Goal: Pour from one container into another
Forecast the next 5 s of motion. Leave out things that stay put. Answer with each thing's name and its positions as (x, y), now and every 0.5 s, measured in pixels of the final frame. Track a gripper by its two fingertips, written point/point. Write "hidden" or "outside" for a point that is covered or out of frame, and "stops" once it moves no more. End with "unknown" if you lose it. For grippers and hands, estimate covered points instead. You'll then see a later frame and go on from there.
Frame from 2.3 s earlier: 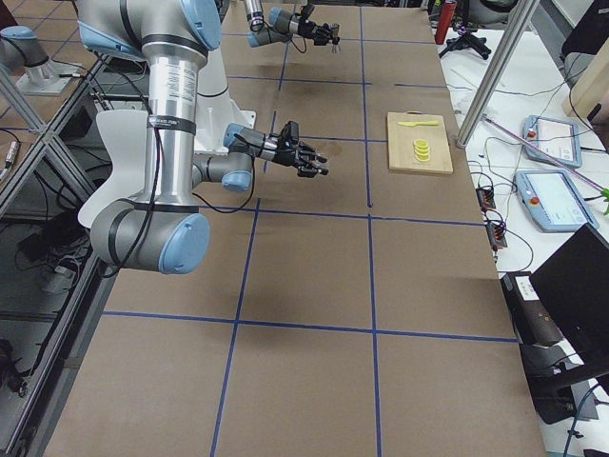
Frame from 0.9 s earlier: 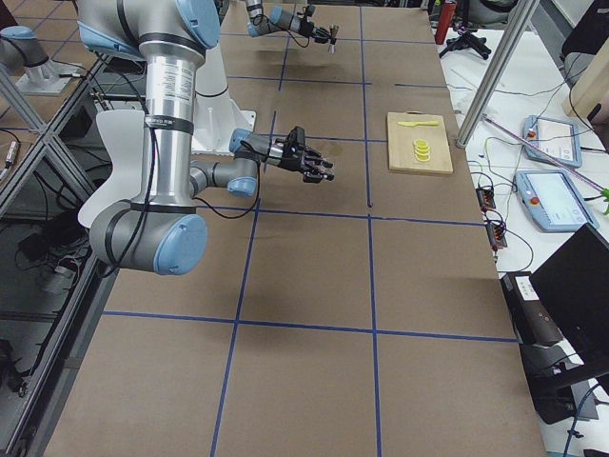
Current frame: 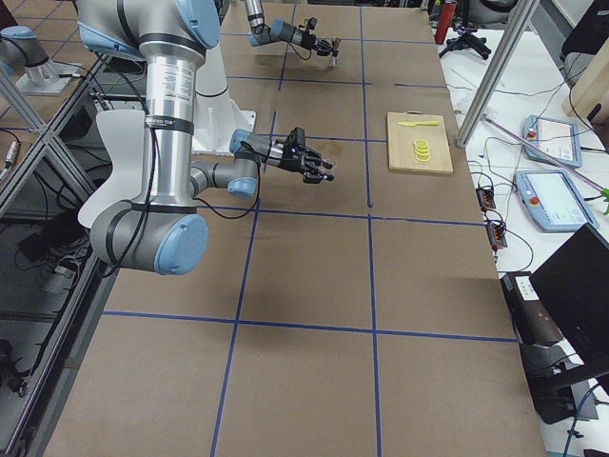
robot's left gripper: (335, 60)/(334, 62) (334, 61)/(334, 63) (335, 63)/(334, 65) (334, 63)/(334, 66) (334, 64)/(334, 66) (334, 64)/(333, 67) (332, 61)/(330, 70) (331, 60)/(329, 68) (326, 60)/(323, 68) (318, 57)/(314, 65) (315, 48)/(310, 55)

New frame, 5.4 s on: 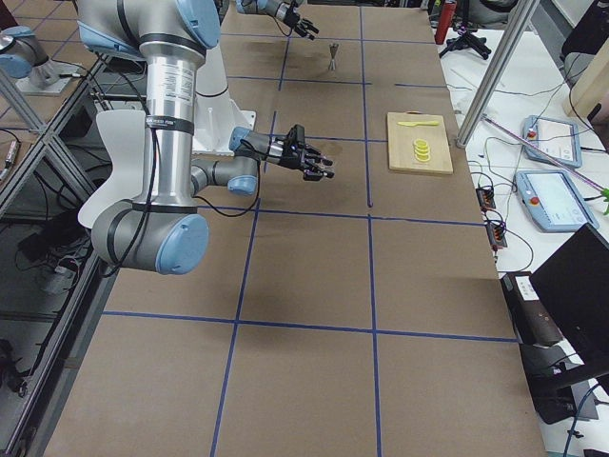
small clear glass cup: (326, 169) (327, 177) (327, 185) (324, 193) (321, 198) (318, 202) (315, 205) stops
robot's left gripper: (316, 40)/(312, 46) (322, 35)/(319, 41) (341, 33)/(338, 41) (363, 30)/(361, 38) (374, 25)/(371, 35) (373, 20)/(370, 28) (372, 17)/(369, 24) (370, 16)/(367, 23) (364, 12)/(361, 18) (360, 15)/(356, 20) (358, 16)/(355, 21)
robot's right gripper: (332, 166)/(333, 176) (332, 170)/(333, 180) (332, 183)/(333, 193) (330, 193)/(330, 202) (325, 200)/(325, 210) (322, 200)/(322, 210) (322, 201)/(322, 211) (319, 195)/(319, 214) (318, 195)/(318, 213) (307, 191)/(308, 210) (295, 194)/(296, 215)

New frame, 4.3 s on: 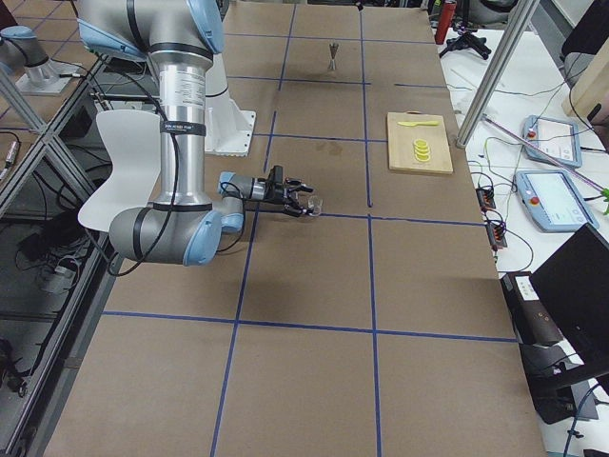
robot's left gripper: (362, 13)/(358, 19) (358, 16)/(355, 21) (357, 18)/(355, 24) (356, 20)/(354, 27) (363, 5)/(360, 14) (362, 1)/(358, 10) (360, 1)/(357, 11) (356, 3)/(353, 12) (350, 7)/(348, 15) (346, 5)/(343, 13) outside/(340, 4)
robot's right gripper: (312, 192)/(312, 211) (298, 192)/(300, 212) (292, 205)/(294, 227) (299, 222)/(301, 245) (318, 241)/(321, 265) (332, 272)/(340, 299) (325, 291)/(335, 321) (312, 285)/(322, 316) (308, 279)/(316, 312) (307, 277)/(315, 311) (319, 277)/(323, 311)

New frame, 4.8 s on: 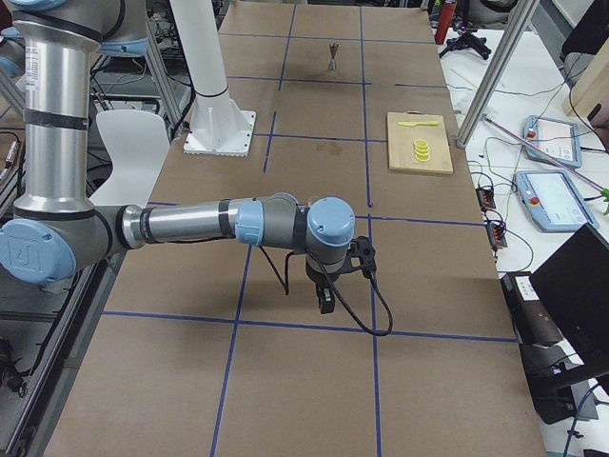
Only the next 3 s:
robot's right gripper: (315, 273)/(322, 306) (319, 283)/(322, 318) (328, 281)/(332, 315) (333, 278)/(341, 311) (332, 275)/(342, 307) (330, 275)/(339, 306) (329, 275)/(333, 307)

